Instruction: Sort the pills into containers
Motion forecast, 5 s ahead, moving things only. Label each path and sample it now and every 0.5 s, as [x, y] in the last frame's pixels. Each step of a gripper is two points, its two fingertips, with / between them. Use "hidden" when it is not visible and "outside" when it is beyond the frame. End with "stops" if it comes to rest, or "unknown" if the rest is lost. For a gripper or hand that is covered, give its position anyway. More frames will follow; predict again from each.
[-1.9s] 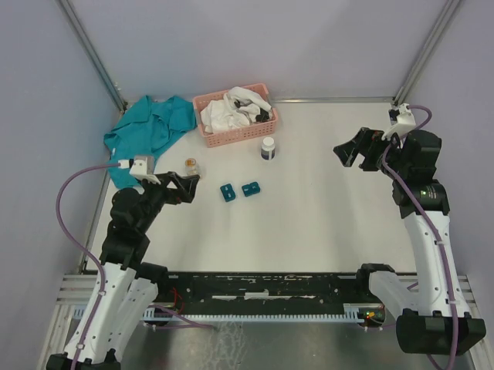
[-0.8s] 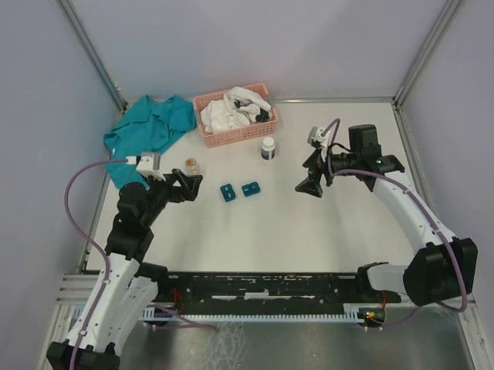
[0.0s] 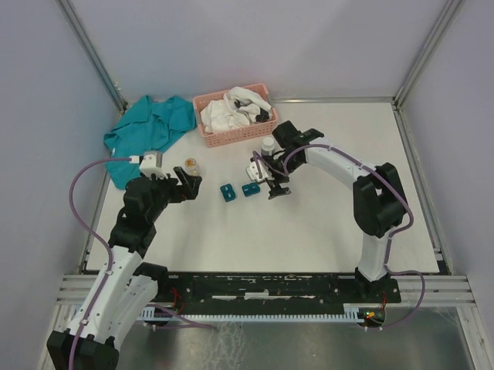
teal pill box: [251, 189] [251, 189] [251, 191] [253, 195] [268, 211] [280, 224] [282, 226] [282, 226] hidden hidden hidden
robot's left gripper: [178, 179]/[199, 177] [179, 179]/[200, 177] [179, 179]/[200, 177] [181, 179]/[202, 178] [197, 182]/[213, 184] [236, 216]/[248, 224] [248, 225]/[259, 244] stops
robot's right gripper: [269, 198]/[257, 177] [265, 195]/[255, 178] [261, 199]/[253, 184] [260, 198]/[254, 188] [276, 214]/[269, 204] [293, 235]/[282, 218] [287, 238]/[275, 215] [282, 236]/[272, 217] [282, 237]/[273, 221] [280, 236]/[273, 221] [279, 228]/[275, 217]

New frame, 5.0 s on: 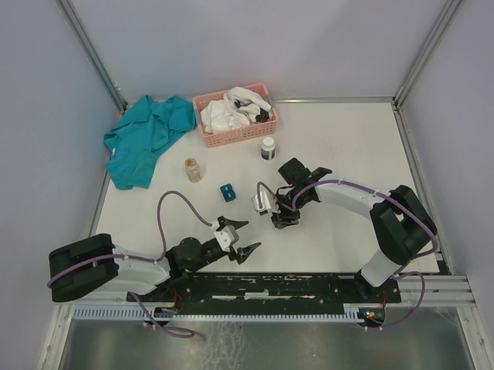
teal pill box: hidden [275, 207] [274, 196] [273, 196] [272, 196] [272, 195] stops
robot's left gripper: [249, 222]/[261, 242] [254, 217]/[269, 238] [266, 207]/[281, 213] [268, 204]/[280, 204] [270, 200]/[280, 198] [271, 197]/[278, 195] [272, 196]/[277, 194] [271, 196]/[275, 195] stops
robot's right gripper: [279, 227]/[275, 216] [268, 205]/[270, 194] [266, 191]/[274, 184] [264, 189]/[273, 184] [264, 190]/[272, 185] [264, 190]/[272, 185] [266, 188]/[274, 184] [267, 187]/[274, 186] [275, 185]/[283, 183] [276, 182]/[277, 182] [276, 181]/[276, 180]

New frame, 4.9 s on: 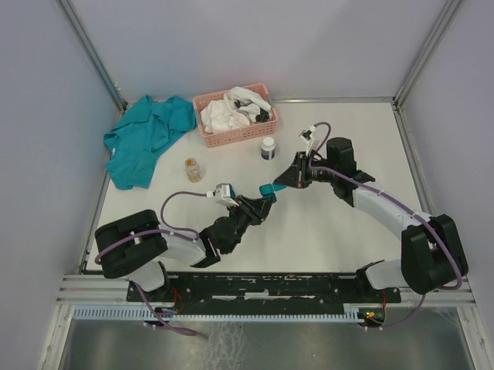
teal pill box: [269, 192] [276, 195] [286, 202] [291, 210] [290, 212] [290, 212] [291, 211] [291, 209] [288, 201] [286, 195] [285, 194]
robot's left gripper: [269, 198]/[273, 197] [264, 203]/[277, 200] [245, 208]/[259, 206] [237, 216]/[251, 216] [232, 219]/[246, 218] [230, 217]/[242, 217] [227, 220]/[240, 220] [226, 221]/[239, 221] [225, 220]/[238, 220] [225, 221]/[239, 221] [212, 185]/[233, 186]
robot's right gripper: [276, 181]/[276, 181] [278, 182]/[279, 182] [286, 186]/[286, 186] [289, 198]/[289, 198] [284, 204]/[289, 199] [298, 208]/[298, 196] [295, 234]/[295, 233] [295, 229]/[294, 228] [295, 216]/[295, 215] [294, 203]/[294, 201] [295, 184]/[298, 175]

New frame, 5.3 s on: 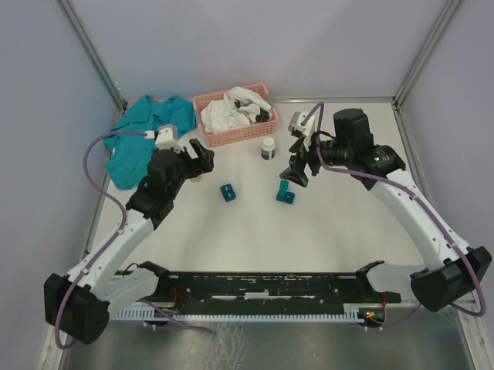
clear pill bottle: [192, 170] [192, 170] [192, 170] [194, 170] [211, 175] [245, 184] [279, 193] [285, 193] stops
robot's left gripper: [189, 158]/[212, 152] [182, 157]/[202, 154] [184, 165]/[198, 164] [186, 165]/[196, 164] [200, 158]/[208, 157] [255, 195]/[262, 197] [269, 192]/[276, 194] [273, 190]/[280, 193] [274, 190]/[281, 192] [274, 190]/[280, 192] [249, 196]/[260, 208]
robot's right gripper: [281, 174]/[290, 150] [289, 185]/[297, 165] [288, 186]/[296, 166] [288, 186]/[295, 166] [290, 193]/[295, 169] [291, 204]/[292, 176] [283, 209]/[284, 180] [279, 207]/[281, 181] [278, 207]/[279, 185] [278, 205]/[279, 189] [281, 212]/[279, 195]

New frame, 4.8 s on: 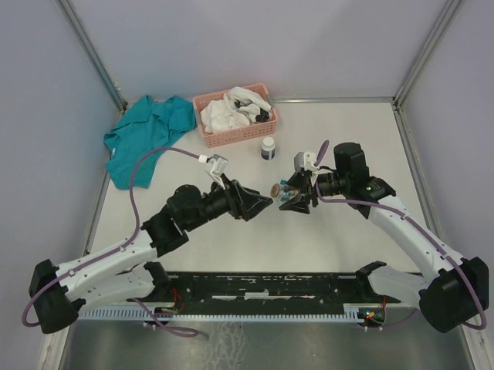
clear pill bottle: [286, 193] [289, 198] [293, 203] [300, 204] [302, 206] [302, 206] [302, 206] [302, 206] [302, 206] [302, 203] [298, 194]
robot's left gripper: [260, 192]/[272, 199] [250, 202]/[259, 218] [251, 202]/[262, 224] [266, 194]/[276, 221] [266, 194]/[276, 222] [270, 194]/[280, 223] [285, 195]/[292, 219] [291, 196]/[297, 219] [288, 193]/[296, 215] [292, 201]/[295, 208] [287, 192]/[293, 195]
robot's right gripper: [280, 207]/[279, 190] [283, 217]/[280, 200] [290, 217]/[286, 200] [297, 218]/[293, 201] [298, 219]/[293, 202] [298, 219]/[293, 202] [298, 218]/[293, 201] [298, 218]/[293, 201] [298, 218]/[293, 201] [298, 217]/[293, 199] [294, 206]/[292, 189]

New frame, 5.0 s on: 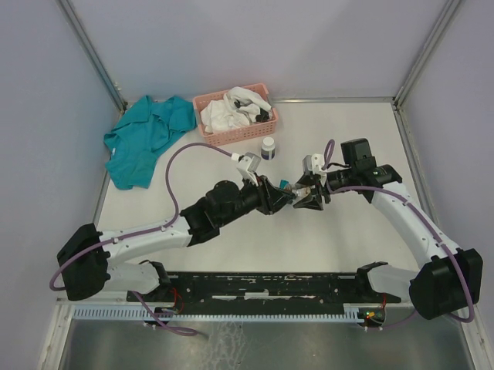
clear pill bottle: [297, 193] [297, 193] [298, 196] [299, 201] [300, 203] [300, 203] [300, 202] [300, 201] [298, 197] stops
robot's left gripper: [287, 191]/[293, 193] [279, 192]/[294, 193] [256, 209]/[271, 219] [261, 207]/[272, 234] [282, 193]/[291, 221] [290, 190]/[297, 216] [294, 198]/[297, 212] [290, 196]/[297, 202] [289, 196]/[297, 197] [287, 196]/[299, 198] [277, 200]/[295, 204]
robot's right gripper: [294, 205]/[292, 188] [294, 204]/[293, 187] [295, 209]/[293, 192] [296, 214]/[293, 197] [297, 216]/[293, 200] [297, 217]/[293, 200] [297, 217]/[293, 200] [295, 213]/[293, 196] stops

